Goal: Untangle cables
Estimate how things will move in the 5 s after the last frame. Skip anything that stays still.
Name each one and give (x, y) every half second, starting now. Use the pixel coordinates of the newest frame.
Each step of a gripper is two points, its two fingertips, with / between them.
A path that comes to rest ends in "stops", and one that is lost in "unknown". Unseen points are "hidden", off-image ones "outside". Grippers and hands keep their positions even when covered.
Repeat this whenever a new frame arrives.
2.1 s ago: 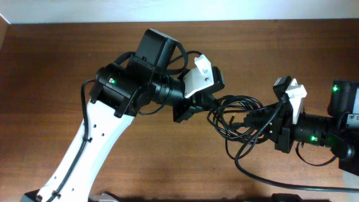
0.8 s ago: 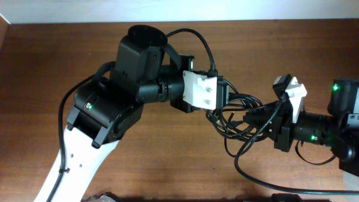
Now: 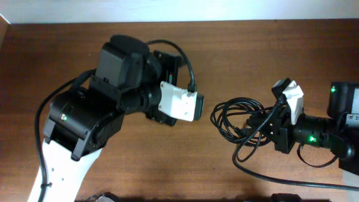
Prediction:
tangled black cable bundle: (240, 122) (236, 118) (237, 115) (239, 114) (237, 115) (223, 113) (220, 109) (223, 104) (228, 112) (229, 115) (227, 109)
robot's left gripper: (187, 65)/(182, 105) (193, 85)/(201, 127) (217, 98)/(231, 129) (223, 99)/(236, 130) (232, 111)/(233, 113) (222, 112)/(222, 112) (200, 106)/(201, 107) (214, 102)/(215, 103) (227, 112)/(228, 113) (230, 116)/(230, 117) (217, 103)/(217, 104)
robot's right gripper: (249, 120)/(249, 120) (247, 119)/(247, 119) (246, 110)/(246, 110) (246, 109)/(246, 108) (243, 112)/(244, 112) (244, 120)/(259, 112) (246, 119)/(262, 112) (241, 127)/(250, 115) (241, 126)/(251, 114) (244, 125)/(255, 113) (244, 125)/(255, 114)

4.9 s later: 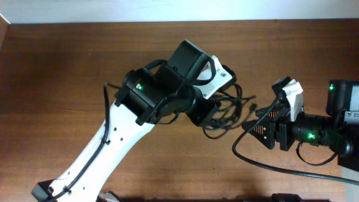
tangled black cable bundle: (223, 109) (236, 108) (238, 109) (239, 106) (237, 97) (236, 90) (236, 95) (215, 89) (233, 97) (237, 100) (230, 100)
robot's left gripper: (216, 108)/(217, 109) (232, 107)/(232, 107) (234, 108)/(235, 109) (227, 101)/(228, 101) (220, 96)/(221, 95) (216, 93)/(216, 92) (216, 95)/(217, 94) (202, 88)/(202, 88) (219, 91)/(219, 92) (231, 98)/(232, 99) (220, 98)/(221, 98)
robot's right gripper: (244, 125)/(255, 113) (243, 126)/(255, 114) (249, 120)/(250, 119) (250, 118)/(250, 118) (251, 104)/(251, 104) (259, 83)/(259, 83) (274, 117)/(274, 117) (278, 108)/(298, 124) (258, 108)/(281, 106) (254, 106)/(273, 105) (274, 111)/(297, 118)

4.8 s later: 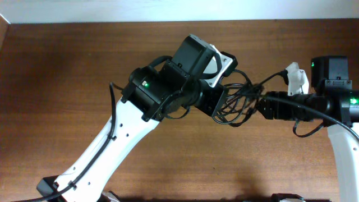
tangled black cable bundle: (234, 100) (223, 99) (233, 107) (231, 109) (227, 110) (222, 110) (238, 116) (245, 118) (203, 108) (190, 105) (187, 104)
robot's left gripper: (224, 98)/(225, 98) (210, 97)/(211, 98) (219, 104)/(220, 104) (231, 117)/(232, 117) (216, 118)/(217, 118) (205, 110)/(206, 111) (227, 115)/(227, 115) (234, 124)/(235, 125) (179, 105)/(180, 106) (166, 107)/(167, 108) (175, 105)/(176, 105)
robot's right gripper: (259, 106)/(279, 108) (275, 112)/(298, 119) (261, 115)/(285, 111) (279, 104)/(305, 110) (283, 105)/(308, 116) (278, 114)/(305, 118) (263, 118)/(290, 109) (272, 104)/(300, 106) (274, 107)/(302, 112) (266, 100)/(297, 102) (255, 94)/(281, 90)

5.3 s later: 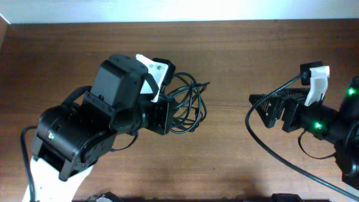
tangled black cable bundle: (185, 103) (209, 129) (220, 132) (231, 135) (236, 134) (239, 124) (242, 110) (242, 101) (240, 86) stops
robot's left gripper: (176, 105)/(177, 105) (194, 122)/(195, 123) (214, 114)/(215, 115) (229, 125)/(230, 128) (227, 108)/(234, 149) (191, 89)/(214, 119) (190, 102)/(208, 136) (188, 102)/(207, 136) (188, 96)/(213, 122) (197, 90)/(220, 116) (215, 103)/(215, 103)
robot's right gripper: (252, 97)/(276, 92) (245, 118)/(267, 101) (244, 136)/(264, 110) (248, 133)/(256, 120) (252, 126)/(253, 126) (260, 115)/(260, 115) (264, 108)/(264, 108) (266, 103)/(266, 103) (266, 82)/(266, 82) (262, 84)/(262, 84) (262, 85)/(262, 85)

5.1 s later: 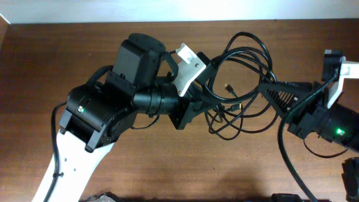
tangled black cable bundle: (240, 86) (228, 98) (212, 115) (216, 126) (218, 136) (216, 150) (228, 144) (230, 149) (236, 148) (246, 155) (249, 146)
robot's left gripper: (215, 103)/(215, 103) (207, 107)/(207, 107) (187, 114)/(187, 114) (191, 123)/(191, 123) (195, 125)/(195, 125) (191, 137)/(191, 137) (214, 121)/(214, 121) (221, 120)/(221, 120) (225, 117)/(225, 117) (237, 129)/(237, 129) (238, 136)/(238, 136)
robot's right gripper: (261, 86)/(261, 86) (256, 112)/(271, 107) (255, 116)/(271, 107) (248, 130)/(260, 114) (247, 132)/(257, 117) (245, 137)/(253, 120) (244, 141)/(251, 124) (244, 142)/(250, 126) (243, 144)/(249, 128) (243, 130)/(251, 117) (256, 104)/(270, 101)

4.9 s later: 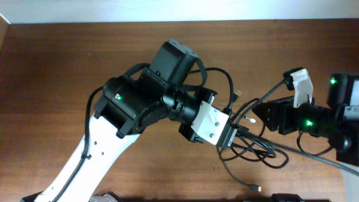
tangled black cable bundle: (251, 142) (239, 163) (232, 176) (233, 165) (232, 144) (232, 141) (238, 141) (259, 122) (250, 122) (247, 126) (244, 130)
robot's left gripper: (235, 130)/(235, 130) (230, 153)/(230, 153) (221, 152)/(221, 152) (219, 133)/(219, 133) (211, 121)/(211, 121) (220, 113)/(220, 113) (223, 98)/(223, 136) (217, 101)/(217, 144) (215, 102)/(216, 146) (216, 102)/(216, 146) (216, 123)/(216, 124)
robot's right gripper: (254, 107)/(268, 104) (274, 95)/(291, 97) (262, 102)/(277, 100) (258, 119)/(272, 112) (248, 126)/(257, 114) (243, 146)/(251, 123) (249, 130)/(249, 130) (266, 115)/(266, 115) (255, 114)/(255, 114) (249, 123)/(249, 123) (248, 125)/(248, 125)

